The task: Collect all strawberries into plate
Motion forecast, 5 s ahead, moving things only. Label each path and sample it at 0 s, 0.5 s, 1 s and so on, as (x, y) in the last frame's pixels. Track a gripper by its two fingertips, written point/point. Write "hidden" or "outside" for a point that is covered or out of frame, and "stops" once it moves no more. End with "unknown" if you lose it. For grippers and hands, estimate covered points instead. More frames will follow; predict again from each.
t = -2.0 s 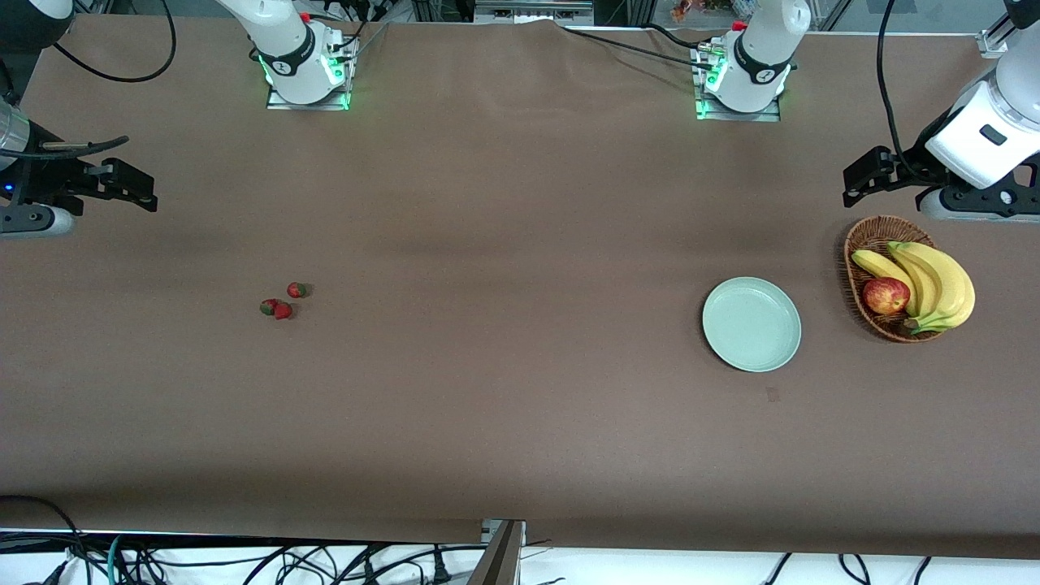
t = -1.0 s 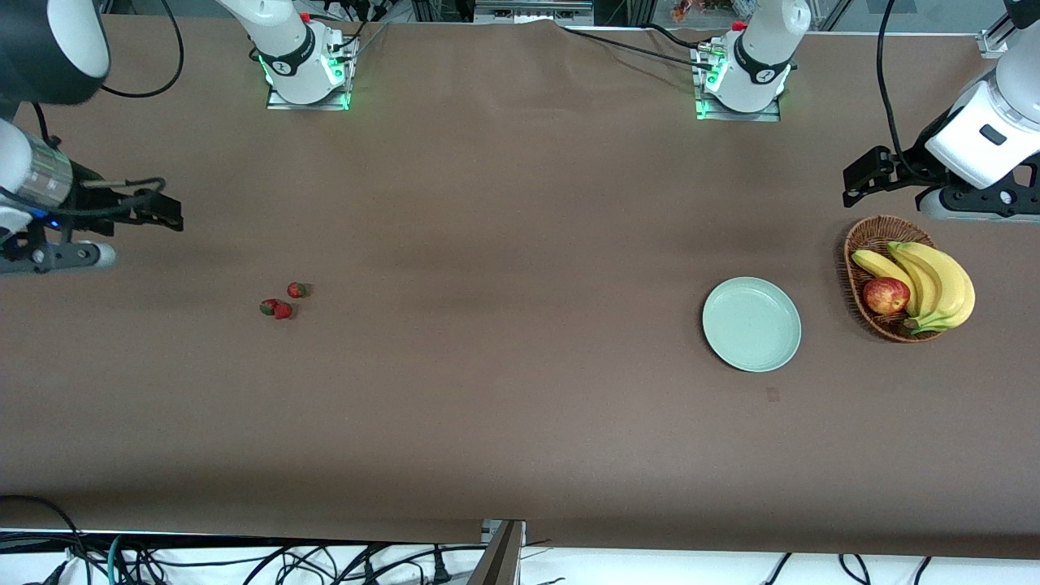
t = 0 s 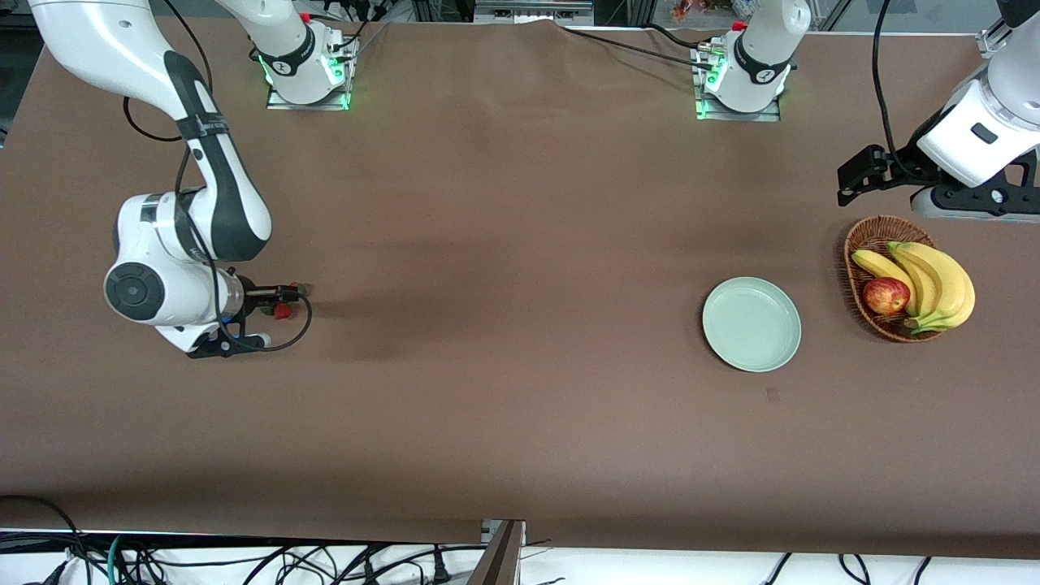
red strawberry: (297, 291) hidden hidden hidden hidden (419, 305) hidden hidden hidden (583, 253) (583, 253)
robot's left gripper: (840, 201)/(907, 204) (840, 201)/(907, 204) (840, 201)/(907, 204) (840, 201)/(907, 204) (840, 201)/(907, 204) (840, 201)/(907, 204) (840, 200)/(907, 204) (840, 200)/(907, 204) (820, 209)/(881, 212) (769, 227)/(821, 232) (669, 253)/(715, 249)
robot's right gripper: (243, 303)/(288, 298) (261, 298)/(304, 293) (270, 291)/(311, 286) (285, 290)/(305, 288) (286, 293)/(303, 291) (346, 310)/(364, 311) (493, 292)/(510, 297) (552, 279)/(568, 282) (549, 279)/(586, 286) (425, 342)/(472, 345) (296, 360)/(342, 357)

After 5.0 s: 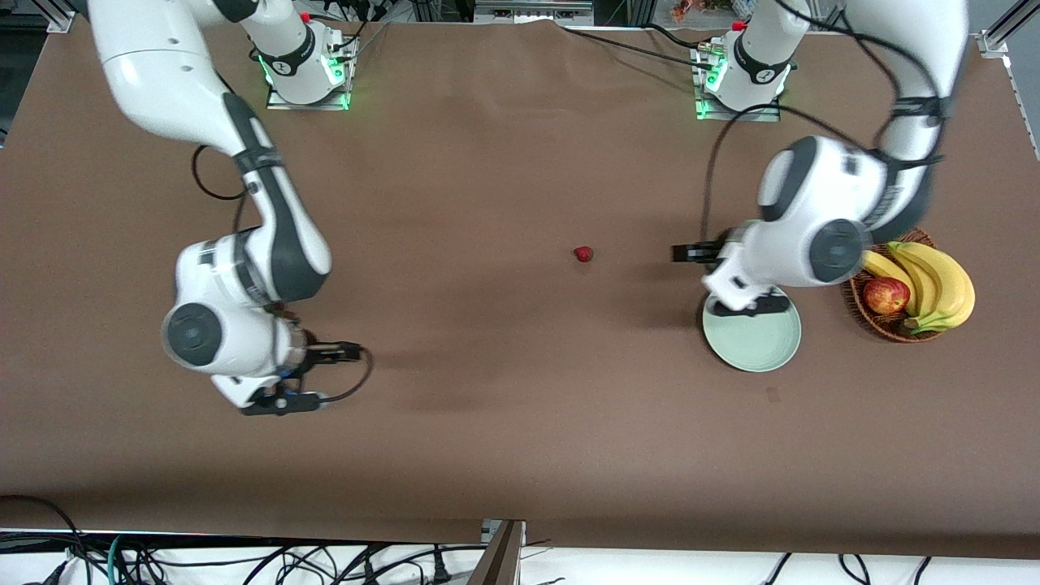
red strawberry: hidden (278, 320) (278, 320) hidden hidden hidden hidden hidden (520, 313) (565, 301) (575, 307)
robot's left gripper: (681, 253)/(728, 250) (583, 270)/(618, 247) (572, 279)/(600, 251) (567, 270)/(596, 242) (572, 258)/(585, 245) (573, 259)/(583, 249) (635, 284)/(647, 274) (716, 304)/(731, 298) (746, 314)/(760, 315) (735, 313)/(771, 316) (732, 313)/(773, 317)
robot's right gripper: (307, 360)/(353, 357) (249, 351)/(293, 344) (253, 339)/(295, 331) (253, 328)/(294, 318) (264, 326)/(289, 320) (270, 324)/(284, 321) (313, 339)/(328, 337) (436, 322)/(451, 325) (521, 312)/(535, 315) (561, 296)/(575, 298) (551, 295)/(588, 301)

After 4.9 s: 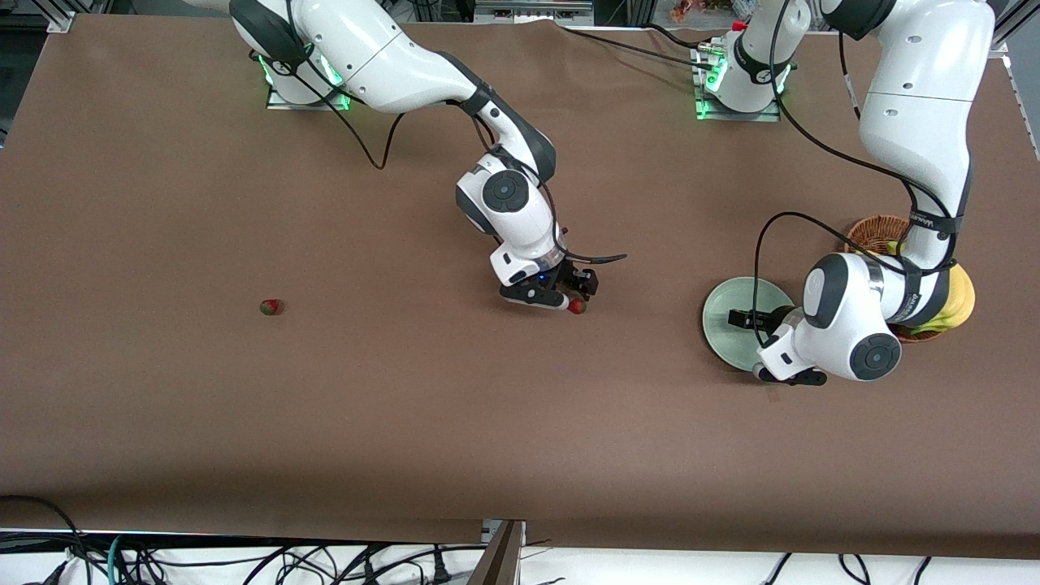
robot's left gripper: (733, 313)/(774, 317) (721, 315)/(762, 320) (660, 317)/(703, 314) (592, 325)/(628, 300) (561, 333)/(589, 305) (562, 322)/(586, 300) (568, 317)/(578, 307) (607, 323)/(617, 312) (692, 328)/(705, 321) (723, 327)/(739, 323) (713, 329)/(748, 321)
robot's right gripper: (556, 293)/(586, 298) (479, 326)/(524, 331) (327, 339)/(376, 339) (250, 334)/(299, 331) (242, 317)/(288, 315) (241, 305)/(284, 304) (244, 305)/(285, 303) (260, 305)/(275, 304) (285, 324)/(300, 323) (414, 318)/(429, 320) (516, 312)/(530, 315)

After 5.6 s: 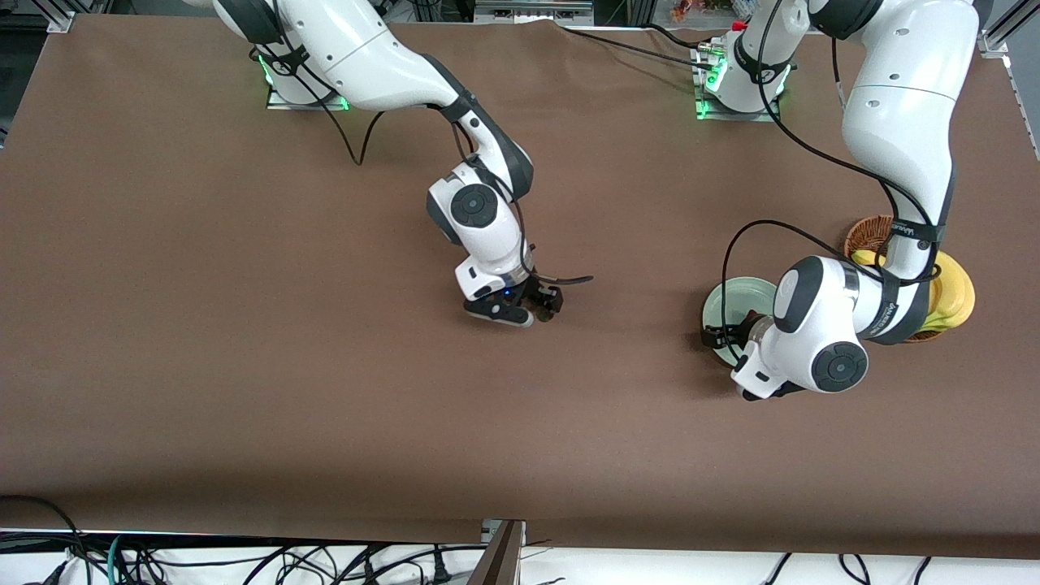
robot's left gripper: (708, 329)/(751, 320) (690, 324)/(733, 314) (614, 328)/(651, 307) (533, 318)/(575, 303) (525, 307)/(567, 310) (530, 306)/(569, 310) (542, 309)/(555, 311) (558, 319)/(572, 320) (666, 322)/(681, 322) (736, 322)/(751, 324) (727, 323)/(758, 330)
robot's right gripper: (521, 308)/(551, 314) (406, 329)/(455, 333) (229, 323)/(284, 318) (119, 272)/(182, 268) (65, 216)/(131, 214) (92, 203)/(160, 197) stops

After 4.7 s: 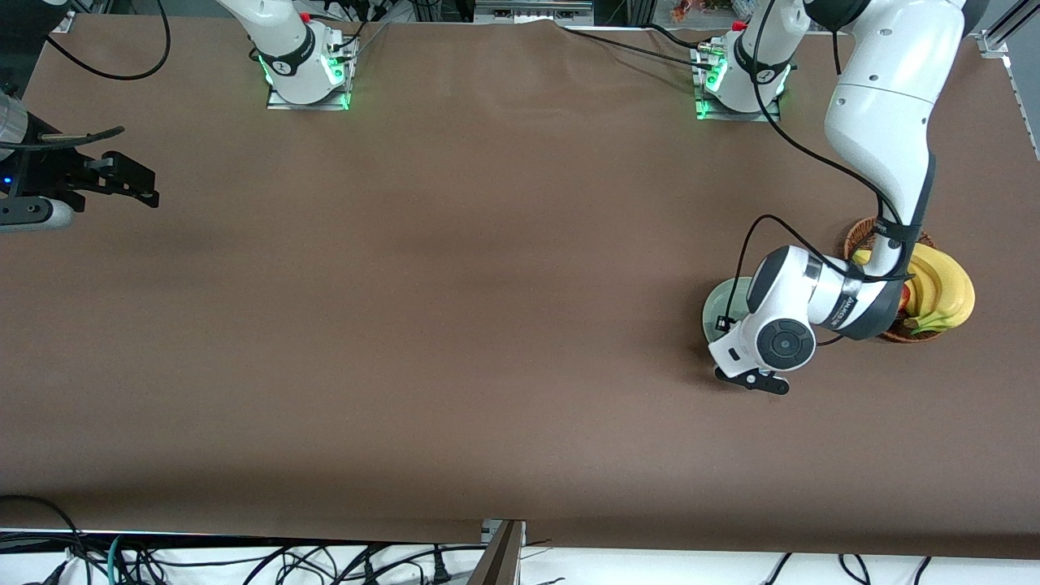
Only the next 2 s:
robot's left gripper: (738, 325)/(754, 329) (723, 325)/(768, 335) (782, 275)/(845, 282) (843, 236)/(910, 238) (840, 230)/(907, 231)

